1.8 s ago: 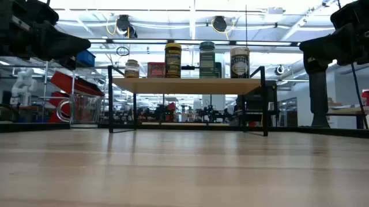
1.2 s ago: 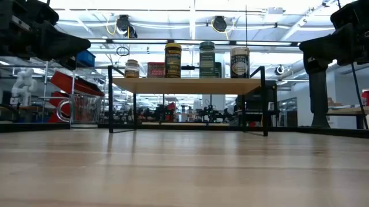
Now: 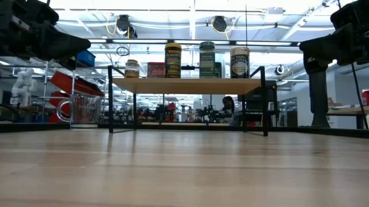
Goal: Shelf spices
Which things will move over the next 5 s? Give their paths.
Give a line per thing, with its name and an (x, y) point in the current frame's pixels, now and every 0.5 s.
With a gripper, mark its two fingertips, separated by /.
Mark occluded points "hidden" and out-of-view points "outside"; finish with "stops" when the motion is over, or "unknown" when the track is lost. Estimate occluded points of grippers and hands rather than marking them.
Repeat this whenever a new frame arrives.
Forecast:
robot's left gripper: (90, 47)/(89, 46) (90, 47)/(89, 46) (90, 47)/(89, 46) (90, 47)/(89, 46) (90, 47)/(89, 46) (90, 47)/(89, 46) (90, 47)/(89, 46) (90, 47)/(89, 46) (91, 46)/(90, 46) (91, 44)/(90, 44) (89, 12)/(88, 11)

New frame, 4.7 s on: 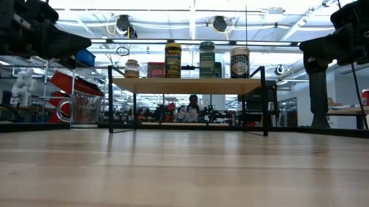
robot's left gripper: (91, 44)/(90, 43) outside outside outside outside outside outside outside outside outside outside
robot's right gripper: (300, 48)/(300, 48) (299, 48)/(299, 48) (299, 38)/(299, 38) (297, 32)/(297, 32) outside outside (265, 8)/(265, 8) (271, 22)/(271, 22) (267, 15)/(267, 15) stops

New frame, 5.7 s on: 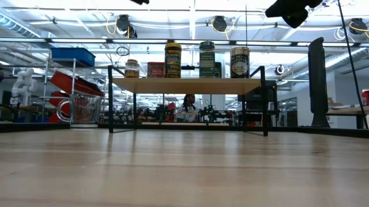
robot's left gripper: (142, 5)/(148, 4) (133, 37)/(132, 33) (135, 58)/(134, 55) (136, 67)/(135, 64) (134, 68)/(132, 66) (130, 74)/(128, 73) (132, 75)/(130, 74) (133, 75)/(132, 74) (134, 64)/(133, 63) (139, 63)/(139, 62) (139, 67)/(139, 66)

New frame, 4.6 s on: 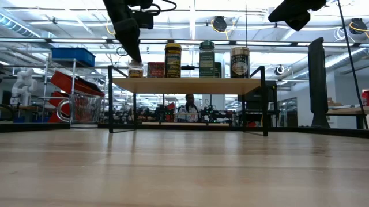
small glass saffron jar: (135, 70) (135, 70) (135, 70) (134, 63) (130, 56) (122, 53) (117, 57) (114, 74) (109, 93) (102, 113) (98, 121)
robot's left gripper: (139, 64)/(139, 63) (139, 67)/(138, 66) (138, 67)/(137, 66) (136, 65)/(136, 64) (135, 53)/(135, 50) (128, 41)/(127, 34) (126, 56)/(124, 49) (116, 79)/(116, 74) (114, 84)/(114, 81) (108, 107)/(107, 110) (107, 111)/(106, 114)
robot's right gripper: (270, 20)/(270, 20) (269, 20)/(269, 20) (270, 20)/(270, 20) (270, 20)/(270, 20) (269, 20)/(269, 20) (269, 20)/(269, 20) (269, 19)/(269, 19) (265, 15)/(265, 15) (261, 22)/(261, 22) (258, 32)/(258, 32) (258, 38)/(258, 38)

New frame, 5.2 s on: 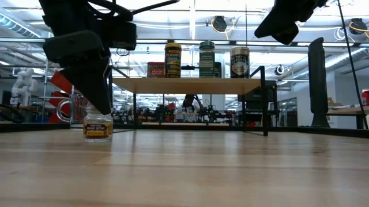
robot's left gripper: (109, 110)/(107, 113) (111, 82)/(108, 77) (72, 66)/(63, 63) (61, 93)/(52, 93) (80, 100)/(77, 103) (90, 110)/(89, 115) (87, 114)/(85, 119) (87, 114)/(85, 119) (88, 113)/(86, 119) stops
robot's right gripper: (256, 35)/(256, 35) (236, 33)/(236, 33) (207, 49)/(207, 49) (171, 52)/(171, 59) (113, 84)/(122, 91) (109, 104)/(120, 106) (109, 100)/(117, 105) (102, 110)/(111, 116) (98, 103)/(107, 109) (99, 104)/(109, 109) (101, 107)/(109, 111)

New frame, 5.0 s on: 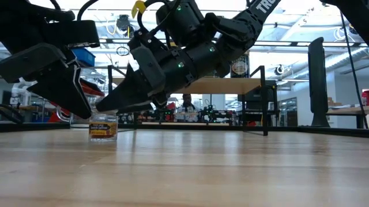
small glass saffron jar: (103, 122) (101, 121) (93, 121) (94, 120) (94, 119) (93, 119) (91, 119) (94, 121) (101, 121) (111, 114) (137, 96)
robot's left gripper: (90, 113)/(88, 117) (90, 113)/(88, 117) (87, 111)/(84, 115) (92, 107)/(91, 110) (95, 106)/(93, 109) (94, 97)/(90, 97) (73, 104)/(68, 104) (82, 118)/(78, 121) (90, 113)/(89, 116) (89, 113)/(87, 115) (91, 92)/(91, 91)
robot's right gripper: (101, 107)/(109, 111) (98, 111)/(105, 114) (98, 112)/(103, 114) (96, 111)/(105, 116) (93, 106)/(101, 111) (95, 109)/(100, 112) (95, 110)/(100, 114) (93, 110)/(99, 115) (92, 109)/(98, 115) (91, 109)/(96, 114) (119, 85)/(121, 93)

